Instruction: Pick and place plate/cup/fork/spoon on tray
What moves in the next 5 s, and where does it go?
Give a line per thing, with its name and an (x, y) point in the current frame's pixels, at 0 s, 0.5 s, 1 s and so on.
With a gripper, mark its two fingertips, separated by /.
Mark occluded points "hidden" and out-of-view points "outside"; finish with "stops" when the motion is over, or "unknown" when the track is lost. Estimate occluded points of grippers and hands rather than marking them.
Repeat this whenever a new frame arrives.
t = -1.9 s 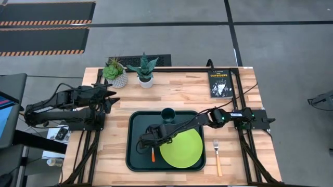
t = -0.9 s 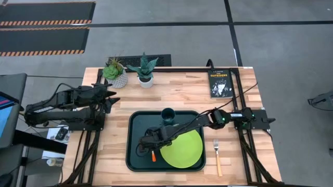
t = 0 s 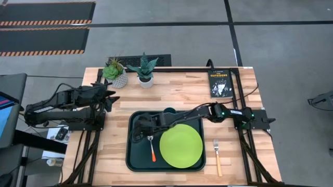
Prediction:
robot's left gripper: (116, 93)/(120, 97) (127, 113)/(128, 115) (135, 121)/(135, 121) (140, 131)/(140, 131) (146, 134)/(146, 134) (149, 134)/(149, 134) (141, 131)/(141, 131) (136, 122)/(136, 122) (129, 117)/(129, 117) stops
robot's right gripper: (141, 132)/(141, 132) (165, 130)/(165, 130) (178, 140)/(179, 140) (178, 140)/(179, 140) (178, 141)/(178, 140) (178, 143)/(178, 143) (185, 151)/(186, 150) (198, 160)/(207, 159) (211, 158)/(220, 157) (213, 162)/(221, 162) (214, 163)/(217, 163)

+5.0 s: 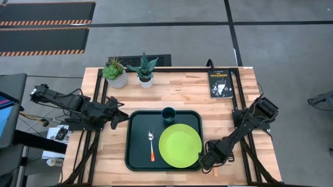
fork with peach handle: (215, 157) (213, 159) (180, 158) (148, 151) (143, 146) (145, 146) (144, 145) stops
robot's left gripper: (129, 116)/(129, 118) (128, 117)/(129, 119) (124, 118)/(124, 120) (120, 115)/(119, 117) (119, 115)/(119, 117) (120, 114)/(119, 116) stops
robot's right gripper: (214, 163)/(217, 163) (214, 164)/(214, 164) (186, 164)/(187, 164) (148, 155)/(149, 155) (141, 151)/(142, 151) (143, 150)/(145, 150) (143, 148)/(145, 147) (143, 148)/(145, 147) (144, 147)/(146, 146) (139, 149)/(141, 149) (142, 148)/(145, 148)

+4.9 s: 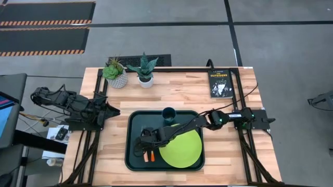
robot's left gripper: (120, 112)/(120, 114) (120, 112)/(120, 114) (120, 111)/(120, 114) (121, 109)/(121, 111) (114, 103)/(112, 106) (104, 94)/(102, 97) (105, 87)/(105, 90) (115, 99)/(114, 102) (126, 115)/(124, 118) (128, 115)/(127, 119) (129, 116)/(128, 119)
robot's right gripper: (142, 148)/(144, 147) (143, 147)/(147, 147) (145, 142)/(149, 141) (154, 124)/(156, 120) (183, 79)/(184, 75) (230, 64)/(232, 60) (242, 81)/(242, 77) (224, 96)/(223, 93) (210, 104)/(209, 101) (207, 101)/(208, 98) (207, 101)/(208, 98)

